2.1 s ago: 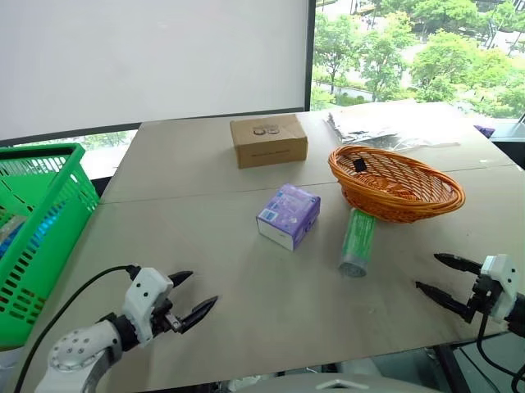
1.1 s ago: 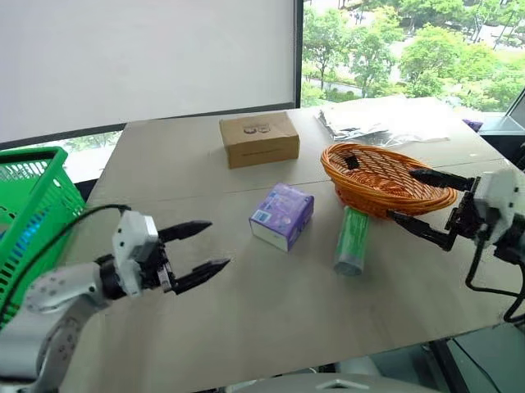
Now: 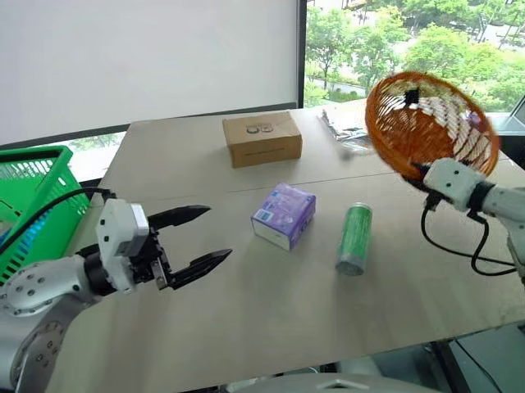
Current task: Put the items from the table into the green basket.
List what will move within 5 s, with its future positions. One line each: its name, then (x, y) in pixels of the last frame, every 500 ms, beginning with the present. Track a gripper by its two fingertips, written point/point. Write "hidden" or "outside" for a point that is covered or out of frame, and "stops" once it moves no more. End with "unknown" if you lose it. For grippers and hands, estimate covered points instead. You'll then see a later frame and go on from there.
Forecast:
orange wicker basket: (431, 128) (435, 151) (430, 156) (444, 162) (448, 162) (425, 155) (401, 149) (420, 154) (438, 162) (447, 165) (433, 162)
purple tissue pack: (284, 215) (282, 216) (283, 215) (291, 216) (290, 211) (245, 189) (201, 166) hidden hidden hidden hidden
green cylindrical canister: (354, 239) (353, 239) (353, 239) (362, 243) (364, 243) (349, 239) (335, 234) (346, 239) (358, 244) (364, 246) (354, 241)
left gripper: (211, 208)/(232, 250) (216, 205)/(237, 245) (213, 215)/(234, 255) (225, 210)/(247, 244) (256, 201)/(279, 218) (222, 182)/(240, 192) (188, 162)/(201, 167) (124, 136)/(144, 142) (92, 133)/(119, 142) (101, 166)/(133, 181) (173, 209)/(195, 238)
right gripper: (410, 163)/(402, 175) (460, 130)/(433, 164) (380, 181)/(361, 212) (354, 196)/(342, 231) (396, 219)/(384, 254) (392, 206)/(376, 242) (387, 193)/(369, 229) (358, 178)/(341, 212) (345, 178)/(328, 212) (346, 188)/(327, 217) (353, 209)/(336, 221)

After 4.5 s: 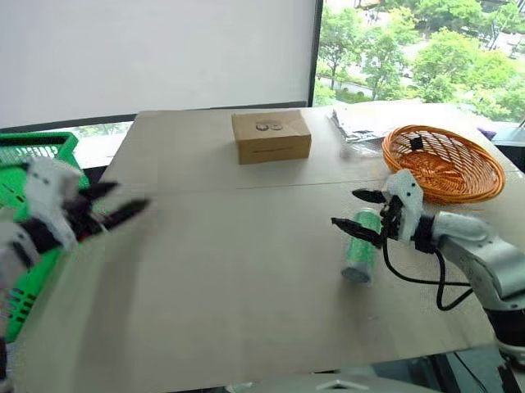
orange wicker basket: (444, 164) (432, 162) (421, 160) (420, 157) (423, 160) (424, 161) (429, 161) (435, 160) (441, 159) (438, 158) (435, 157)
green cylindrical canister: (362, 246) (354, 241) (347, 239) (340, 239) (338, 244) (333, 244) (322, 227) (308, 205) (294, 183) (276, 179) (262, 187)
left gripper: (119, 183)/(151, 201) (177, 211)/(198, 240) (208, 226)/(225, 259) (213, 227)/(230, 260) (216, 230)/(233, 263) (215, 232)/(232, 264) (220, 221)/(237, 250) (227, 207)/(244, 232) (233, 193)/(250, 214) (238, 170)/(255, 179) (243, 169)/(265, 173)
right gripper: (352, 192)/(331, 219) (354, 210)/(336, 221) (357, 215)/(343, 219) (349, 216)/(330, 223) (342, 220)/(322, 233) (336, 224)/(312, 246) (325, 210)/(302, 233) (314, 192)/(292, 217) (302, 174)/(282, 201) (288, 171)/(264, 201) (277, 176)/(252, 211)

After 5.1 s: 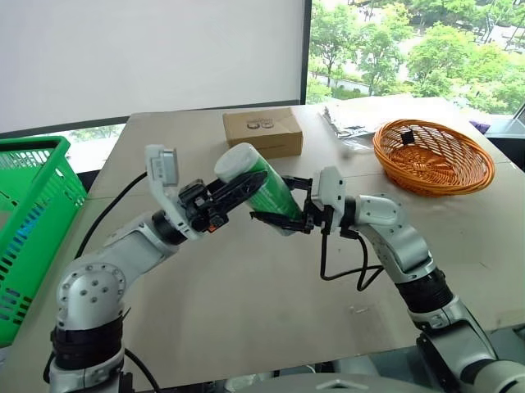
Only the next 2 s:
orange wicker basket: (434, 157) (431, 156) (430, 155) (437, 159) (444, 163)
green cylindrical canister: (260, 189) (146, 160) (30, 139) (25, 180) (20, 221)
left gripper: (244, 170)/(267, 173) (131, 142)/(161, 143) (32, 121)/(68, 123) (104, 162)/(139, 168) (176, 203)/(210, 214)
right gripper: (275, 178)/(250, 214) (285, 167)/(272, 210) (300, 162)/(298, 210) (328, 188)/(319, 227) (356, 214)/(339, 243)

